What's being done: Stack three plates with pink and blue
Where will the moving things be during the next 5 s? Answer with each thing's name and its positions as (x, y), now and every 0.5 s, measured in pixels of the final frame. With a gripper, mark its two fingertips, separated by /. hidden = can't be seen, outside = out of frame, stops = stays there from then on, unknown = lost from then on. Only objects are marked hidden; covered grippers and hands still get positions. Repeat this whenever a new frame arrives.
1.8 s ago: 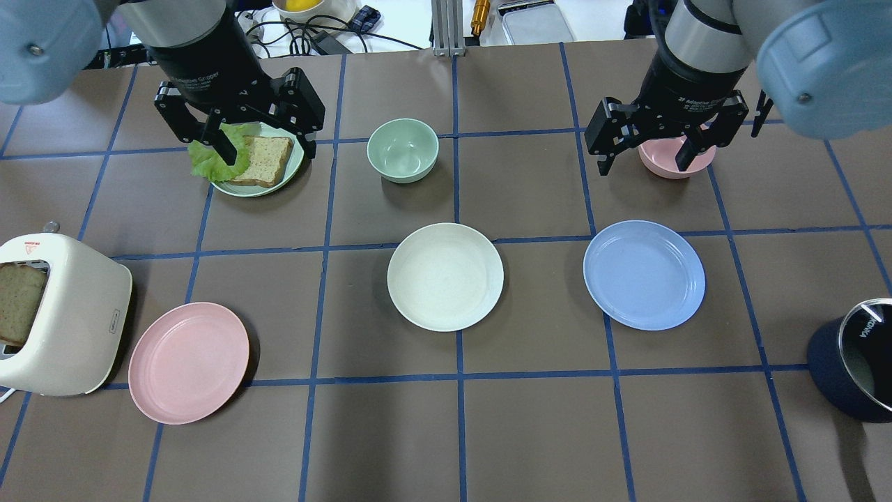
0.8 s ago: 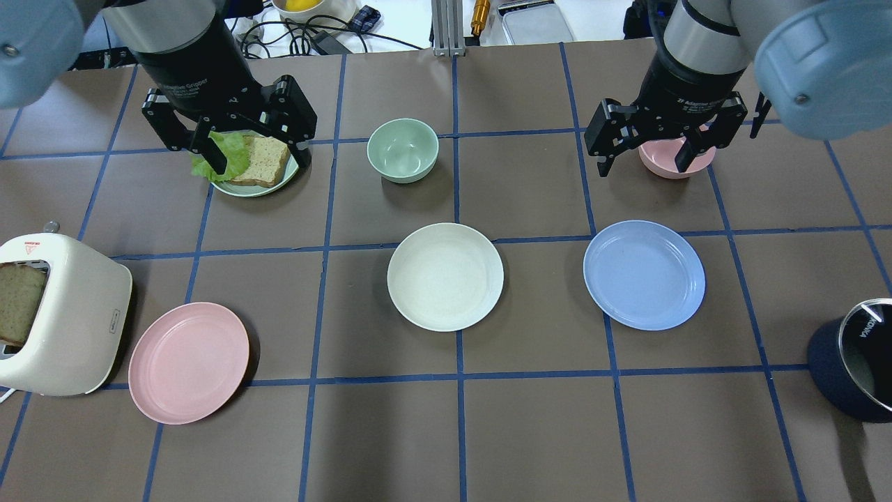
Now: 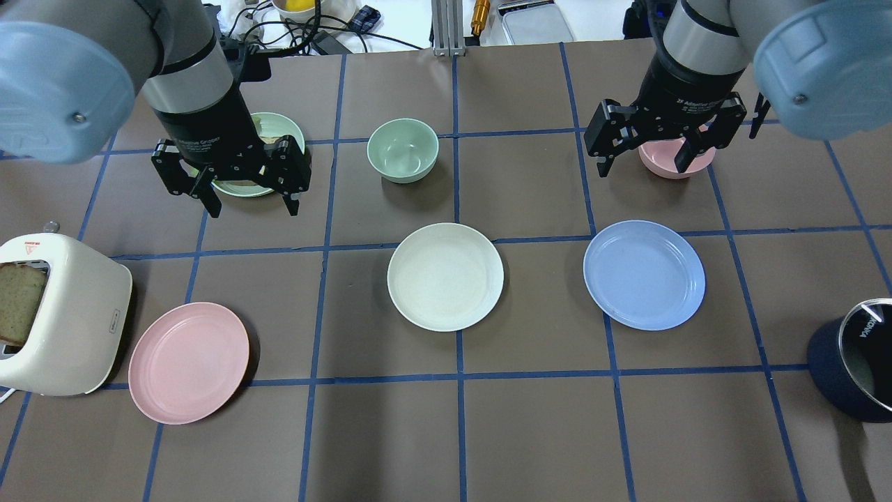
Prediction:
pink plate: (188, 363) (188, 363) (188, 363) (188, 363) (188, 363) (188, 363) (214, 343) (269, 301) (325, 259) (396, 266) (439, 273)
blue plate: (644, 275) (644, 275) (644, 275) (644, 275) (644, 275) (644, 275) (643, 275) (641, 275) (640, 275) (648, 263) (648, 251)
robot's left gripper: (219, 213)/(290, 211) (213, 222)/(283, 220) (217, 271)/(279, 265) (228, 335)/(275, 327) (218, 363)/(269, 357) (239, 370)/(255, 368) (265, 353)/(268, 352) (313, 290)/(315, 290) (401, 236)/(403, 235) (468, 250)/(470, 250) (492, 262)/(494, 262)
robot's right gripper: (603, 170)/(674, 168) (612, 172)/(680, 169) (661, 205)/(722, 202) (670, 248)/(725, 245) (667, 274)/(720, 273) (669, 280)/(713, 280) (679, 283)/(701, 284) (688, 282)/(693, 282) (696, 273)/(700, 273) (707, 260)/(709, 260) (708, 247)/(710, 247)

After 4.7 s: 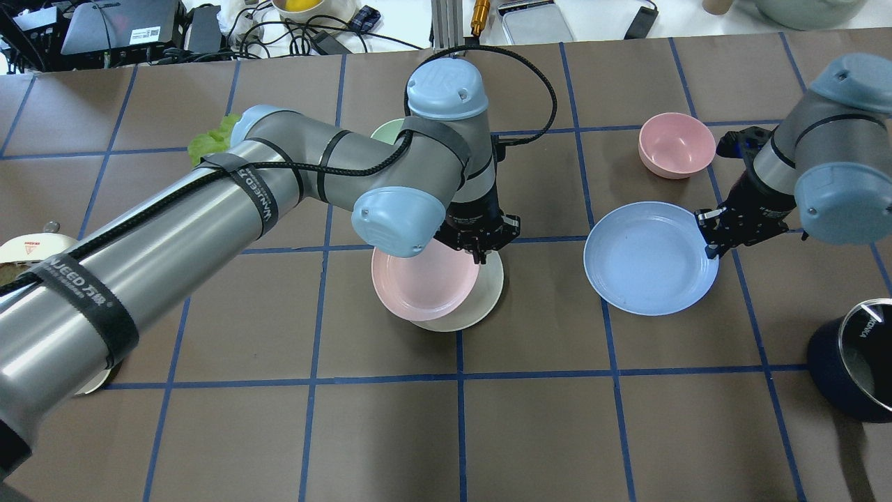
pink plate: (425, 269) (445, 275) (446, 276) (446, 276) (446, 276) (446, 276) (446, 276) (446, 276) (446, 276) hidden hidden
blue plate: (651, 258) (646, 248) (639, 248) (590, 244) (540, 242) (494, 247) (466, 255) (458, 258) (453, 263) (446, 273) (446, 273)
robot's left gripper: (478, 257)/(480, 257) (499, 266)/(501, 266) (477, 238)/(513, 238) (391, 189)/(454, 182) (293, 187)/(363, 176) (242, 191)/(314, 178) (237, 197)/(309, 183) stops
robot's right gripper: (709, 254)/(712, 255) (704, 245)/(707, 245) (701, 245)/(704, 245) (667, 244)/(670, 244) (598, 247)/(601, 247) (546, 254)/(548, 254) (520, 264)/(522, 265) (511, 266)/(514, 267) (508, 266)/(514, 268) (496, 238)/(539, 251) (547, 181)/(601, 188)

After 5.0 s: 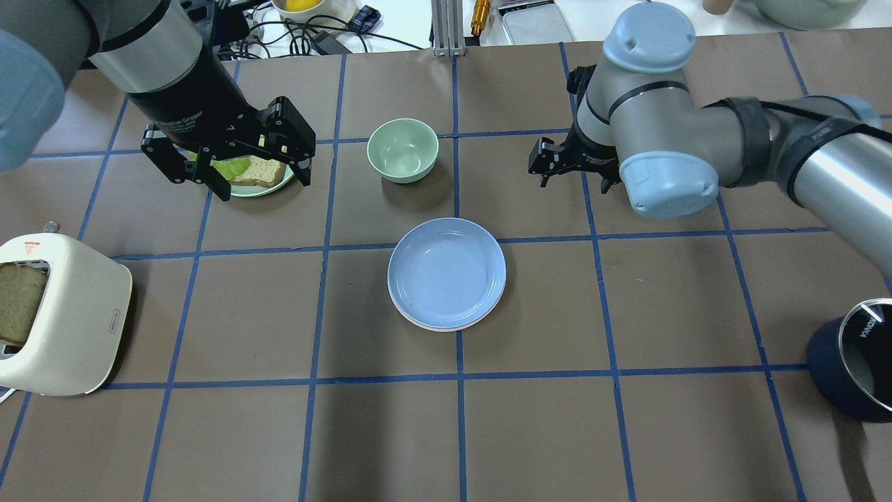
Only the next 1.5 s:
robot's right gripper: (544, 183)/(598, 190) (602, 126)/(666, 130) (613, 103)/(687, 106) (615, 112)/(690, 112)

